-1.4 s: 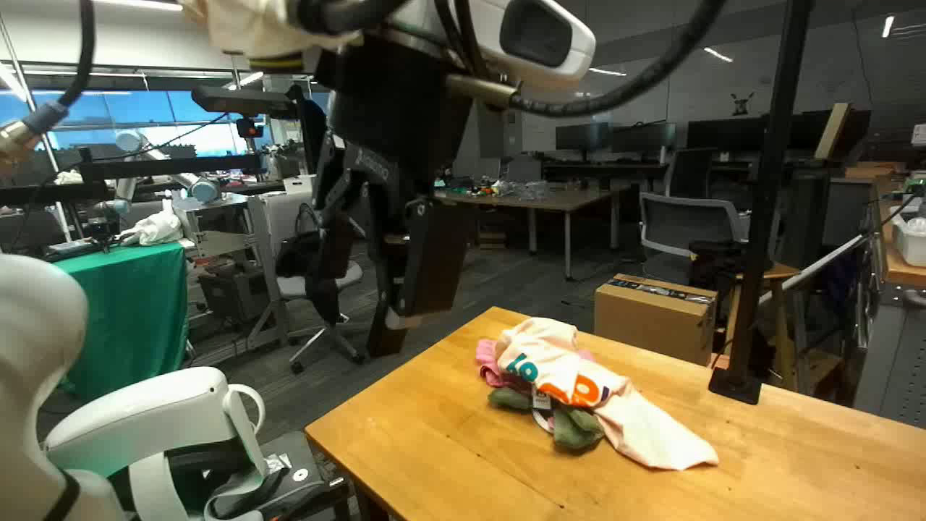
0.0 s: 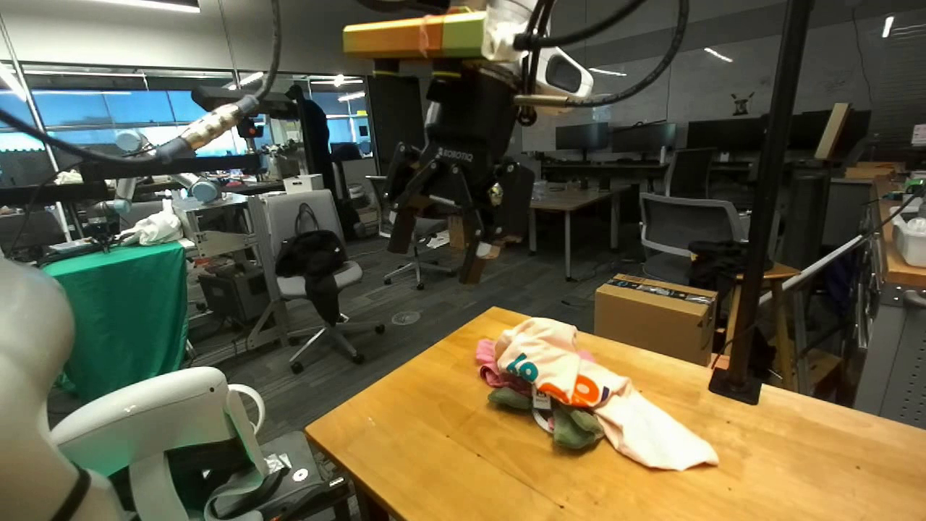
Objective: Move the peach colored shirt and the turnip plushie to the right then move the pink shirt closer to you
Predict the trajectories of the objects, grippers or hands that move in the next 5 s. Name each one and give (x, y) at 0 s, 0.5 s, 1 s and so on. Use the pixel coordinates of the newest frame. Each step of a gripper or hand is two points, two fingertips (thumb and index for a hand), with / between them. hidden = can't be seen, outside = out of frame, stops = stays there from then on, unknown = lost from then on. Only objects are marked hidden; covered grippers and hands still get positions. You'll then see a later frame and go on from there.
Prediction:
human hand: outside outside outside outside (62, 356)/(68, 365) (62, 370)/(71, 380) (64, 376)/(72, 387) stops
gripper: (471, 283)/(403, 256) (513, 262)/(444, 241) (547, 245)/(484, 229) (547, 242)/(495, 230) (562, 259)/(516, 251) (579, 285)/(533, 277) (576, 318)/(530, 307) (577, 327)/(533, 315) (574, 350)/(531, 337) (573, 357)/(538, 347) (563, 353)/(553, 350)

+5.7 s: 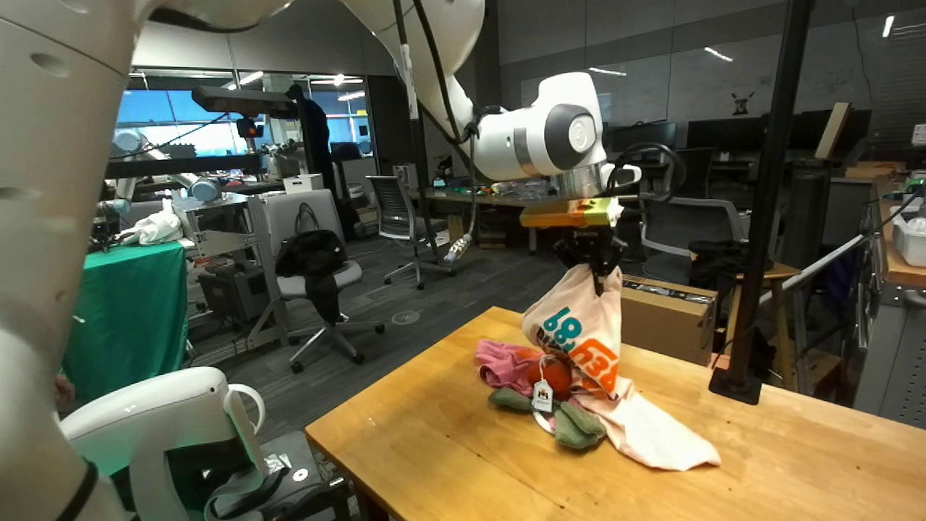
peach printed shirt: (609, 369) (632, 342) (703, 345) (820, 388) hidden hidden hidden hidden hidden hidden hidden
gripper: (599, 294)/(596, 293) (648, 235)/(643, 235) (739, 221)/(733, 222) (914, 242)/(904, 243) outside outside outside (860, 341)/(778, 330) (663, 322)/(611, 312) (599, 338)/(549, 326) (575, 353)/(527, 339)

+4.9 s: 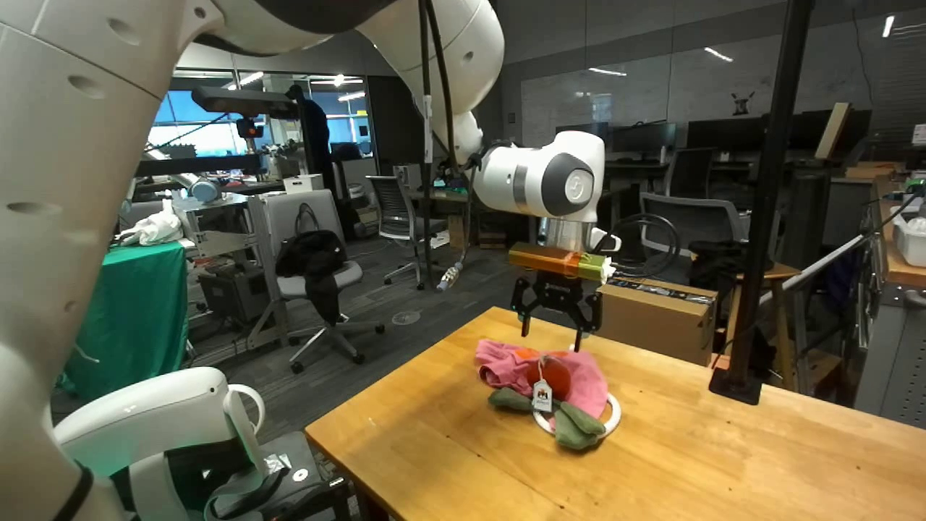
red turnip plushie with green leaves: (551, 402) (551, 402) (551, 402) (548, 401) (552, 401) (565, 393) (605, 356) (654, 326) (725, 327) (777, 351) (789, 371)
human hand: outside outside outside outside outside outside outside (108, 267)/(123, 274) (132, 289)/(155, 294) (144, 313)/(165, 319) (138, 328)/(157, 333)
gripper: (577, 349)/(529, 336) (579, 358)/(532, 344) (575, 379)/(529, 364) (563, 386)/(527, 374) (559, 383)/(546, 380) (560, 369)/(551, 367) (596, 319)/(587, 318) (666, 282)/(656, 282) (749, 283)/(737, 283) (822, 316)/(808, 315) (832, 340)/(815, 336)

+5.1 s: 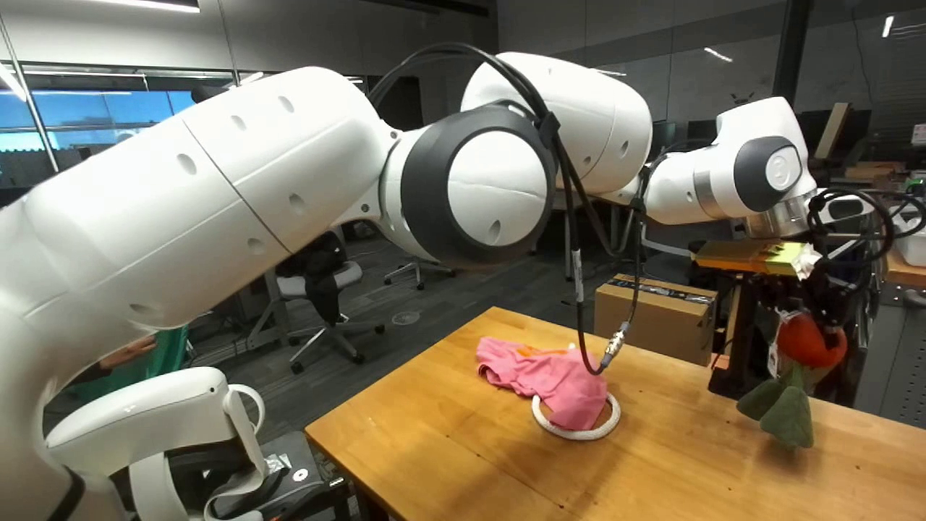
red turnip plushie with green leaves: (793, 376) (824, 433) stops
gripper: (835, 345)/(806, 339) (828, 345)/(764, 333) (764, 322)/(702, 311) (680, 313)/(624, 298) (612, 321)/(565, 306) (572, 334)/(530, 323) (566, 354)/(520, 348) (557, 373)/(511, 365) (552, 371)/(508, 362) (550, 362)/(507, 354) (552, 352)/(511, 345)

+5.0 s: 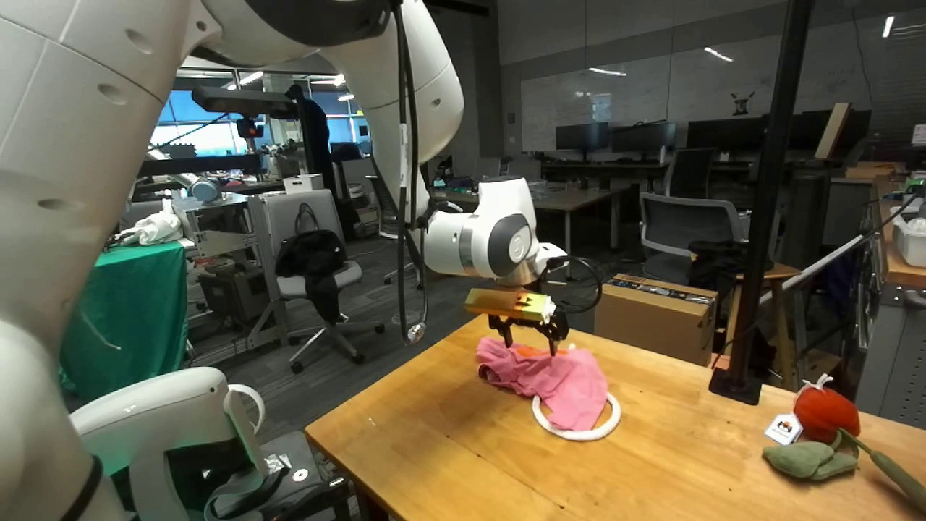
pink shirt: (548, 379) (548, 379) (548, 379) (548, 377) (553, 373) (557, 368) (560, 363) (551, 375) (537, 393) (524, 412) (522, 428)
gripper: (552, 352)/(511, 345) (557, 356)/(517, 349) (560, 371)/(520, 363) (560, 371)/(530, 365) (555, 362)/(547, 361) (557, 359)/(552, 358) (556, 338)/(551, 337) (546, 320)/(542, 320) (529, 329)/(524, 328) (517, 358)/(512, 356) (522, 384)/(517, 382)

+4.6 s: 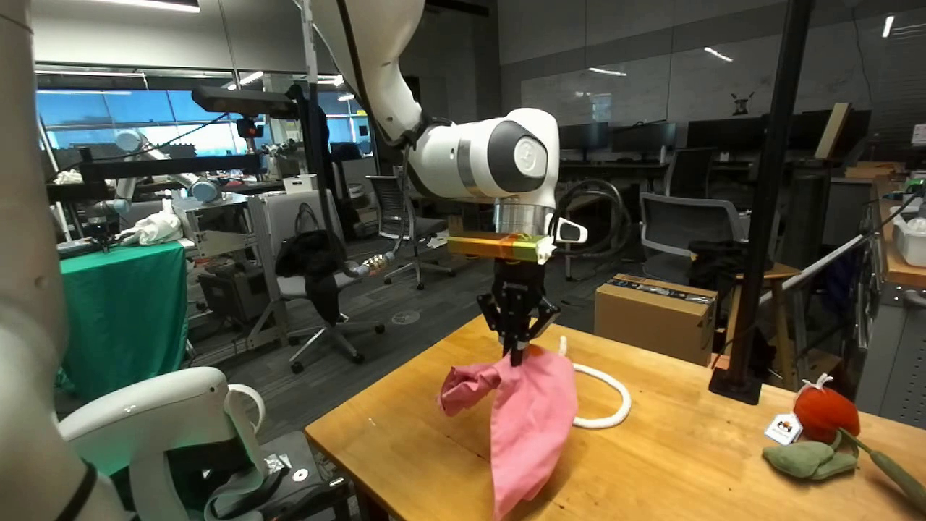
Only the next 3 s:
pink shirt: (521, 415) (523, 432) (525, 448) (527, 463) stops
gripper: (517, 364)/(512, 362) (525, 386)/(520, 384) (541, 393)/(515, 383) (538, 384)/(486, 362) (492, 331)/(434, 309) (477, 292)/(415, 274) (500, 282)/(437, 265)

